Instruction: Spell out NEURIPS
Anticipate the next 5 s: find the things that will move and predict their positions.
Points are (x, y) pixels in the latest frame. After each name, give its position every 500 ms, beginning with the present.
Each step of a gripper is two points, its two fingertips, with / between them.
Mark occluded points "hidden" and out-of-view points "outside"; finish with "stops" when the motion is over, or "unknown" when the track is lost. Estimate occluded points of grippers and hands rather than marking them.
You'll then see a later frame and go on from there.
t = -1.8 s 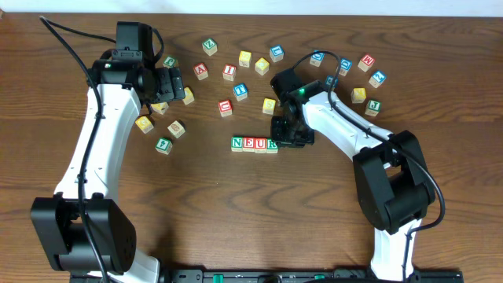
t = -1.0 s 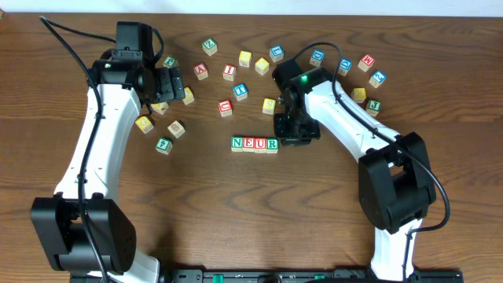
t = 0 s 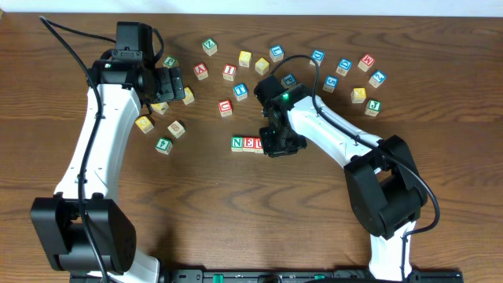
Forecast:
robot's right gripper: (273, 155)/(279, 154) (273, 154)/(280, 154) (272, 155)/(283, 154) (280, 124)/(294, 123) (308, 107)/(322, 108) (311, 99)/(326, 101) (309, 95)/(325, 98) (309, 95)/(325, 97) (305, 96)/(321, 97) (301, 93)/(318, 95) (297, 94)/(318, 95)

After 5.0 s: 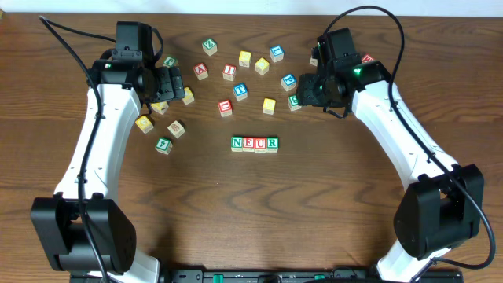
robot's left gripper: (135, 93)/(174, 87) (135, 93)/(174, 87) (133, 91)/(173, 85) (126, 84)/(168, 77) stops
robot's right gripper: (297, 94)/(318, 95) (297, 94)/(318, 95) (297, 93)/(319, 95) (294, 91)/(317, 92) (285, 72)/(310, 71) (265, 78)/(288, 75) (270, 73)/(295, 71) (292, 70)/(317, 71) (301, 70)/(327, 72) (310, 76)/(335, 79) (340, 75)/(365, 81)

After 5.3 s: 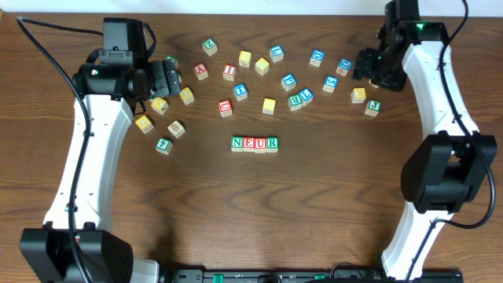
robot's left gripper: (128, 85)/(169, 78) (128, 85)/(169, 78) (128, 85)/(169, 78) (128, 84)/(169, 78) (128, 85)/(169, 76) (130, 87)/(170, 76) (130, 87)/(170, 76) (130, 87)/(170, 76) (130, 86)/(170, 75) (135, 92)/(173, 80) (137, 94)/(175, 81)
robot's right gripper: (355, 77)/(380, 84) (360, 78)/(385, 85) (358, 79)/(383, 86) (342, 79)/(368, 85) (328, 81)/(354, 85) (321, 82)/(347, 85) (319, 82)/(346, 85) (319, 82)/(346, 85) (318, 83)/(345, 85) (313, 84)/(340, 86) (311, 84)/(338, 86)

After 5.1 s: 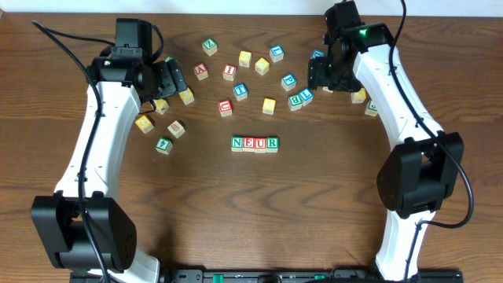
red letter I block: (229, 72) (229, 72) (229, 72) (229, 72) hidden hidden hidden hidden hidden (264, 98) (287, 123)
robot's left gripper: (138, 94)/(176, 81) (162, 89)/(199, 79) (187, 43)/(224, 40) (216, 62)/(246, 67) (218, 60)/(244, 66) (221, 68)/(240, 72) (225, 69)/(234, 71) (221, 63)/(230, 65) (219, 48)/(230, 49) (262, 95)/(273, 97) (284, 119)/(294, 120)
robot's right gripper: (311, 84)/(338, 86) (311, 84)/(339, 86) (310, 84)/(339, 86) (310, 84)/(339, 86) (310, 84)/(339, 86) (310, 84)/(340, 86) (310, 84)/(341, 86) (311, 82)/(345, 84) (352, 74)/(386, 83) (362, 77)/(396, 87) (361, 80)/(396, 89)

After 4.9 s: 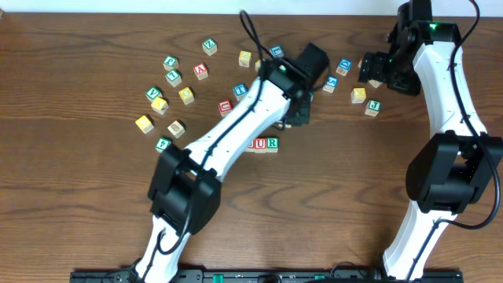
red letter I block: (286, 120) (292, 134) (290, 140) stops
robot's left gripper: (281, 116)/(292, 117) (288, 129)/(299, 130) (285, 139)/(294, 140) (285, 138)/(296, 139) (283, 139)/(298, 141) (285, 108)/(302, 110) (250, 80)/(269, 80) (197, 71)/(219, 68) (188, 70)/(210, 67) stops
robot's right gripper: (361, 80)/(396, 89) (361, 80)/(396, 90) (361, 81)/(396, 90) (361, 81)/(396, 90) (361, 81)/(397, 90) (358, 81)/(394, 90) (345, 88)/(379, 94) (314, 100)/(349, 100) (305, 102)/(340, 102) (305, 102)/(340, 102) (309, 118)/(336, 119)

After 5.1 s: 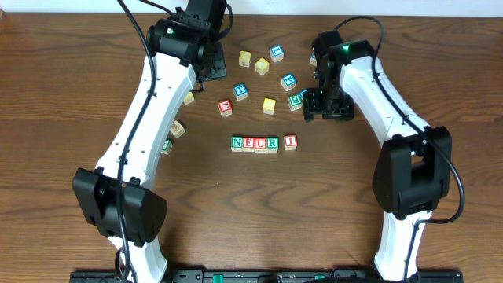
robot's right gripper: (308, 120)/(334, 121) (305, 136)/(323, 136) (297, 140)/(315, 138) (298, 141)/(314, 140) (299, 136)/(316, 135) (298, 140)/(316, 139) (297, 144)/(314, 144) stops

